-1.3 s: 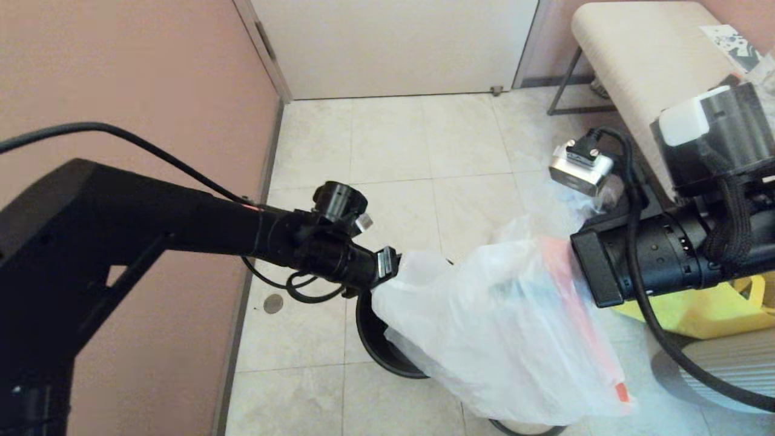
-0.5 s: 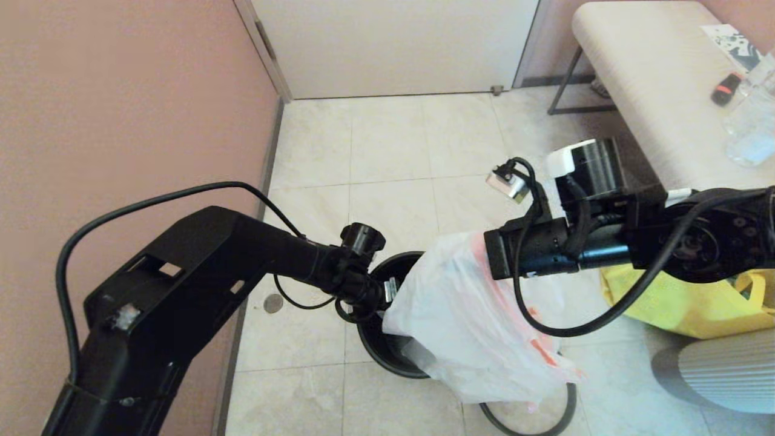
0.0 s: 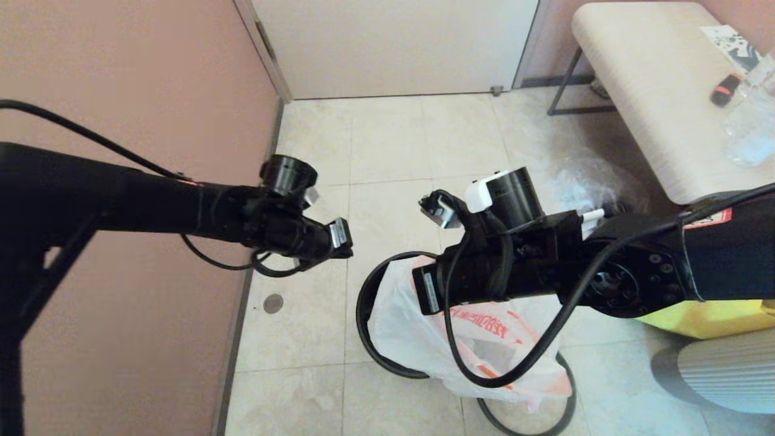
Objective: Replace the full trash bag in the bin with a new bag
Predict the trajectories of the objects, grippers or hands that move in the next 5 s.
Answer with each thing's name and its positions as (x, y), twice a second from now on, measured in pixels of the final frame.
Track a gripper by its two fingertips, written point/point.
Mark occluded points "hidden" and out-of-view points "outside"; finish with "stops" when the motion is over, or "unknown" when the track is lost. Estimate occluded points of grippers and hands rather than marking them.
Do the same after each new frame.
white plastic trash bag with red trim: (465, 329) (458, 339) (452, 348) (446, 357) (450, 360) (456, 359) (452, 355) (451, 372) stops
robot's left gripper: (350, 254)/(351, 254) (290, 215)/(291, 214) (259, 216)/(260, 216) (264, 218)/(265, 217) (269, 225)/(270, 224) (265, 222)/(266, 221) (241, 211)/(242, 211) (241, 232)/(242, 232) (233, 284)/(233, 284) (226, 262)/(226, 262) (236, 268)/(237, 268)
robot's right gripper: (398, 287)/(399, 287) (358, 275)/(359, 275) (349, 303)/(350, 302) (352, 324)/(372, 305) (382, 340)/(420, 300) (409, 327)/(447, 278) (369, 303)/(408, 255) (394, 357)/(428, 300) (399, 335)/(434, 285) (388, 340)/(423, 290) (420, 338)/(457, 287)

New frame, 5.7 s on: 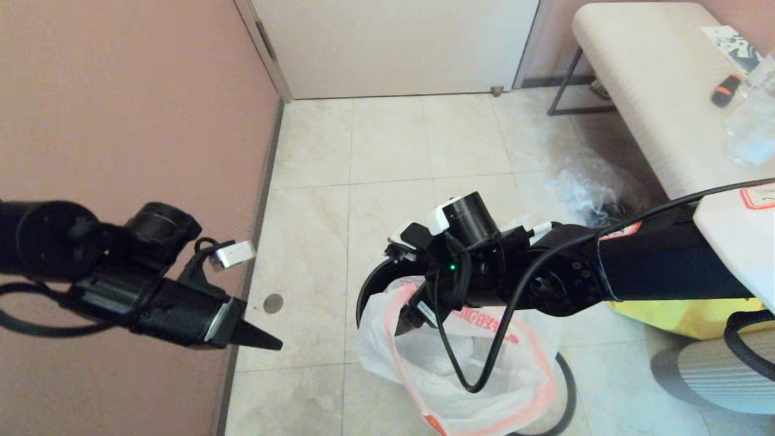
robot's left gripper: (277, 346)/(277, 346) (297, 350)/(297, 350) (311, 325)/(318, 332) (311, 341)/(329, 373) (333, 334)/(352, 379) (331, 320)/(354, 365) (313, 315)/(339, 359) (299, 298)/(330, 340) (297, 309)/(344, 353) (321, 279)/(379, 305) (321, 298)/(351, 312)
robot's right gripper: (398, 310)/(436, 265) (365, 298)/(407, 255) (351, 298)/(396, 259) (346, 303)/(392, 264) (346, 298)/(392, 260) (353, 303)/(399, 265) (405, 329)/(451, 285) (459, 342)/(508, 300) (492, 329)/(546, 300) (527, 313)/(587, 292) (541, 315)/(606, 308)

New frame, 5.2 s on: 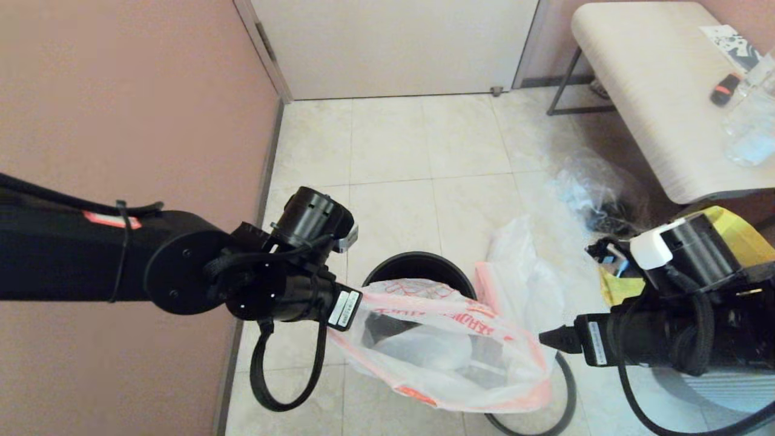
white plastic trash bag with red trim: (443, 346) (439, 348) (433, 345) (426, 340) (420, 335) (421, 333) (427, 321) (434, 314) (426, 337) (422, 345) (422, 336)
robot's left gripper: (335, 298)/(339, 299) (339, 301)/(340, 302) (334, 297)/(335, 297) (332, 293)/(333, 293) (328, 285)/(329, 285) (328, 282)/(329, 282) (342, 280)/(343, 280) (371, 266)/(372, 266) (358, 326)/(359, 326) (358, 356)/(359, 356) (353, 334)/(354, 334)
robot's right gripper: (540, 335)/(606, 331) (513, 377)/(581, 383) (478, 401)/(546, 417) (423, 378)/(484, 398) (457, 365)/(513, 392) (482, 383)/(496, 389) (506, 347)/(507, 347) (502, 279)/(503, 279) (499, 345)/(500, 345) (498, 380)/(499, 380) (490, 353)/(491, 354)

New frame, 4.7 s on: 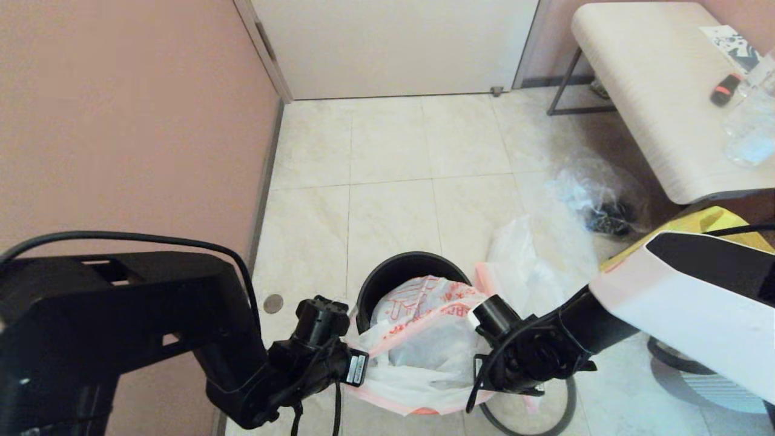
white plastic trash bag with red trim: (421, 346) (423, 331) (421, 324) (412, 322) (402, 320) (394, 318) (398, 317) (402, 315) (406, 314) stops
round black trash bin: (418, 315) (421, 309) (418, 304) (410, 301) (401, 299) stops
robot's left gripper: (356, 351)/(357, 352) (359, 324)/(360, 324) (361, 327)/(362, 327) (348, 337)/(349, 337) (336, 340)/(337, 340) (328, 331)/(329, 331) (325, 326)/(333, 326) (328, 332)/(360, 340) (318, 326)/(358, 336) (342, 341)/(367, 352) (384, 354)/(387, 354)
robot's right gripper: (494, 377)/(495, 377) (487, 338)/(488, 338) (484, 320)/(485, 320) (475, 314)/(476, 314) (459, 306)/(459, 306) (456, 319)/(457, 319) (455, 313)/(463, 313) (444, 345)/(478, 339) (432, 350)/(478, 341) (456, 369)/(491, 360) (490, 335)/(491, 335)

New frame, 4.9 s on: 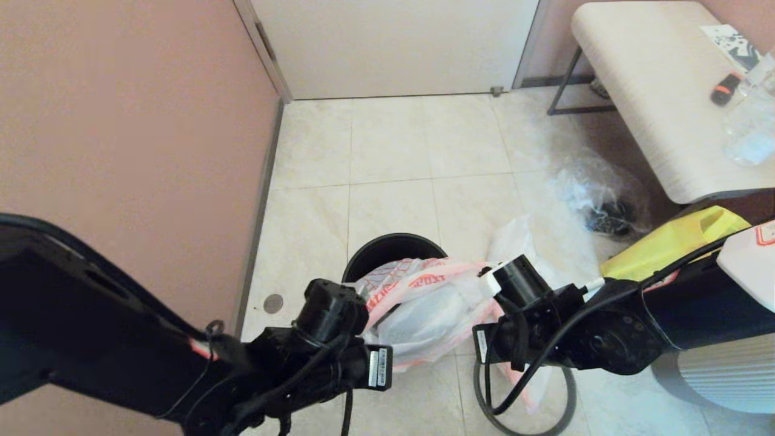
white plastic trash bag with red trim: (409, 314) (410, 314) (411, 314) (412, 317) (424, 341) (411, 332) (395, 318) (382, 307) (382, 307) (381, 306) (374, 296)
round black trash bin: (398, 294) (398, 294) (398, 294) (400, 296) (423, 314) (410, 307) (392, 296) (378, 287) stops
robot's left gripper: (382, 355)/(383, 355) (366, 351)/(396, 342) (353, 352)/(394, 337) (352, 344)/(392, 329) (364, 337)/(372, 334) (349, 323)/(354, 321) (331, 317)/(336, 314) stops
robot's right gripper: (489, 339)/(490, 339) (496, 318)/(497, 318) (498, 312)/(499, 312) (499, 308)/(500, 308) (501, 303)/(502, 303) (478, 325)/(479, 325) (450, 321)/(453, 321) (421, 313)/(456, 309) (432, 343)/(480, 335) (428, 332)/(476, 322) (421, 296)/(467, 287)

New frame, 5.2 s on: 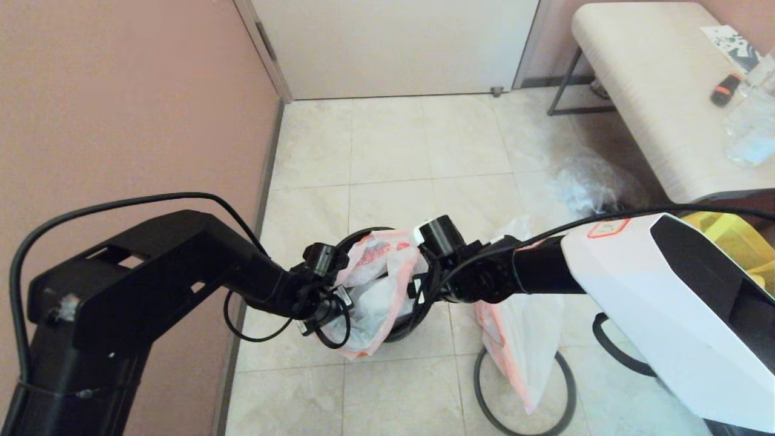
white plastic trash bag with red trim: (371, 291) (375, 293) (379, 294) (378, 294) (378, 294) (379, 298) (381, 303) (386, 309) (388, 309) (391, 309) (395, 310)
robot's right gripper: (411, 287)/(459, 278) (415, 287)/(461, 278) (448, 301)/(499, 295) (433, 270)/(487, 271) (410, 263)/(459, 264) (431, 278)/(438, 278) (443, 293)/(444, 293) (450, 304)/(451, 304) (451, 289)/(451, 289) (450, 300)/(471, 298) (458, 318)/(501, 314)

